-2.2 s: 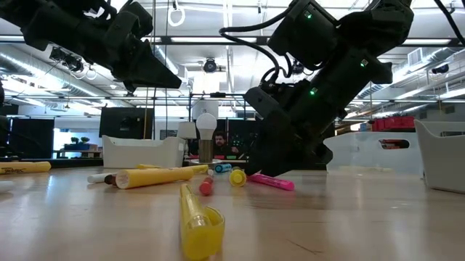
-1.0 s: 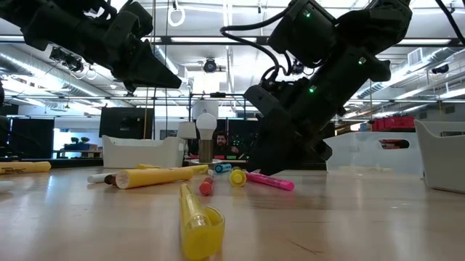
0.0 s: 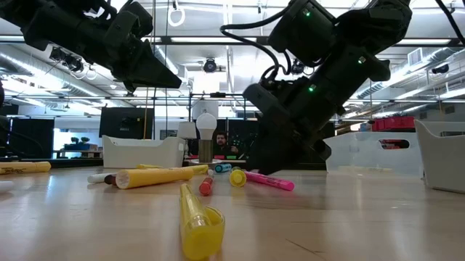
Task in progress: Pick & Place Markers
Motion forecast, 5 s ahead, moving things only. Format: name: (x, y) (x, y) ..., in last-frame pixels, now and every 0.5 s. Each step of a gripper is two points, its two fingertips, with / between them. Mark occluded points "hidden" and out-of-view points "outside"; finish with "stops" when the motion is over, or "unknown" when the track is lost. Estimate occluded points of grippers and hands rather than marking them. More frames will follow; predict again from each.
pink highlighter: (267, 181) (267, 181) (271, 181) (275, 181) (285, 168) (307, 135) (333, 125) (365, 147) (366, 167) stops
robot's right gripper: (246, 168)/(259, 174) (246, 169)/(259, 176) (254, 180)/(265, 184) (263, 186)/(273, 188) (267, 188)/(272, 187) (287, 179)/(288, 179) (332, 94)/(333, 94) (353, 146)/(354, 146) (358, 164)/(360, 164) (350, 157)/(358, 158) (311, 91)/(316, 98)

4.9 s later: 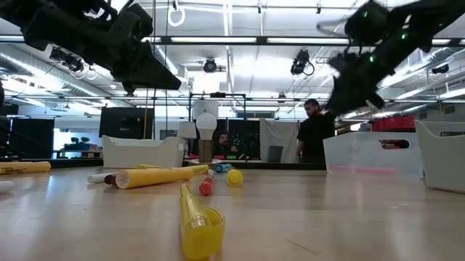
white marker with red cap: (118, 176) (118, 176) (118, 176) (118, 176) (111, 175) (107, 160) (118, 133) (190, 57) (209, 49) (212, 52) (274, 44)
robot's left gripper: (180, 86)/(181, 84) (170, 90)/(170, 85) (119, 114)/(115, 108) (119, 165)/(121, 163) (116, 177)/(121, 178) (99, 185)/(100, 186) (126, 129)/(127, 128) (200, 44)/(199, 40) (216, 50)/(216, 46) (217, 53)/(216, 44) (215, 70)/(214, 53)
robot's right gripper: (322, 109)/(329, 114) (288, 44)/(288, 52) (270, 68)/(270, 73) (267, 67)/(267, 72) (267, 67)/(267, 72) (267, 69)/(267, 73) (267, 68)/(267, 73) (245, 59)/(247, 73) (225, 1)/(227, 24) (222, 15)/(222, 17) (301, 6)/(301, 10)

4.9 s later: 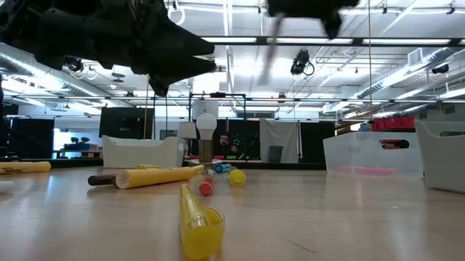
yellow highlighter: (237, 177) (236, 177) (236, 177) (236, 177) (237, 177) (236, 177) (236, 177) (248, 176) (271, 175) hidden hidden
robot's left gripper: (215, 67)/(215, 50) (214, 75)/(213, 60) (213, 76)/(213, 61) (213, 77)/(214, 63) (213, 76)/(214, 62) (213, 77)/(214, 63) (192, 89)/(192, 80) (183, 100)/(185, 93) (183, 100)/(185, 93) (183, 100)/(184, 92) (216, 31)/(211, 14)
robot's right gripper: (270, 5)/(270, 9) (431, 45)/(432, 49) outside outside outside outside/(333, 15) (250, 89)/(261, 100) (225, 164)/(244, 170) (256, 188)/(263, 186) (221, 116)/(223, 117) outside

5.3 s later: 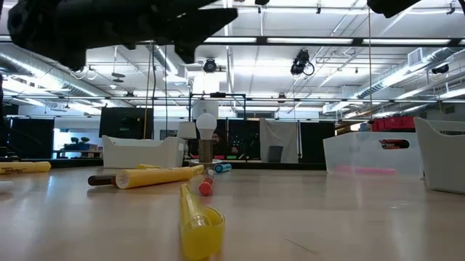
yellow highlighter: hidden hidden (212, 36) (184, 74) hidden hidden hidden hidden hidden hidden hidden
robot's left gripper: (239, 10)/outside outside (239, 47)/(241, 43) (156, 106)/(157, 108) (140, 143)/(140, 144) (137, 159)/(137, 161) (136, 152)/(135, 157) (148, 110)/(151, 116) (178, 61)/(181, 58) (147, 103)/(150, 101) (135, 146)/(148, 141)
robot's right gripper: outside outside outside outside outside outside outside outside (254, 57)/(258, 60) (283, 92)/(287, 96) (273, 77)/(278, 82)

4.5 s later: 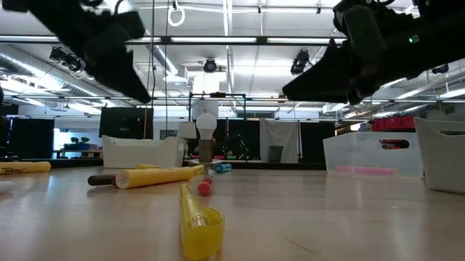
thin yellow marker: (161, 169) (161, 169) (161, 169) (169, 168) (182, 141) (199, 116) (206, 104) (209, 95) (209, 93) (258, 107) (318, 124)
robot's left gripper: (147, 103)/(150, 101) (135, 146)/(148, 141) (141, 171)/(152, 172) (143, 176)/(145, 176) (162, 143)/(163, 142) (180, 117)/(180, 115) (182, 109)/(181, 107) (187, 100)/(186, 97) (187, 100)/(186, 97) (191, 101)/(191, 94) (192, 102)/(193, 94)
robot's right gripper: (283, 92)/(287, 96) (273, 77)/(278, 82) (271, 73)/(276, 79) (271, 73)/(276, 79) (262, 34)/(263, 44) (248, 96)/(251, 99) (245, 94)/(245, 97) (246, 94)/(245, 97) (245, 92)/(245, 93) (270, 108)/(271, 108) (388, 87)/(389, 87)

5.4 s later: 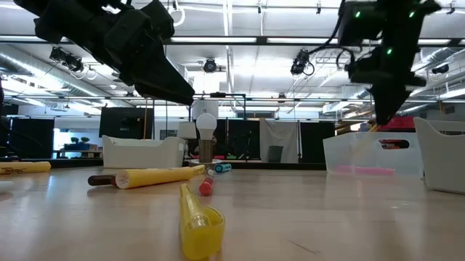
thin yellow marker: (367, 138) (362, 153) (357, 168) stops
white marker with black cap: (124, 178) (124, 178) (124, 178) (124, 178) (124, 178) (121, 178) (111, 176) (108, 175) (99, 141) (155, 96) (154, 97)
robot's left gripper: (193, 102)/(193, 94) (193, 101)/(194, 95) (193, 101)/(194, 94) (193, 99)/(197, 94) (191, 97)/(192, 90) (142, 140)/(146, 136) (132, 180)/(138, 183) (111, 192)/(112, 194) (120, 141)/(120, 140) (170, 95)/(169, 93) (170, 95)/(169, 93)
robot's right gripper: (380, 125)/(381, 125) (375, 150)/(378, 150) (359, 130)/(366, 131) (291, 31)/(292, 40) (267, 41)/(263, 50) (252, 71)/(251, 79) (251, 68)/(250, 76) (251, 69)/(250, 77) (245, 72)/(244, 80) (204, 90)/(208, 99) (199, 87)/(201, 93)

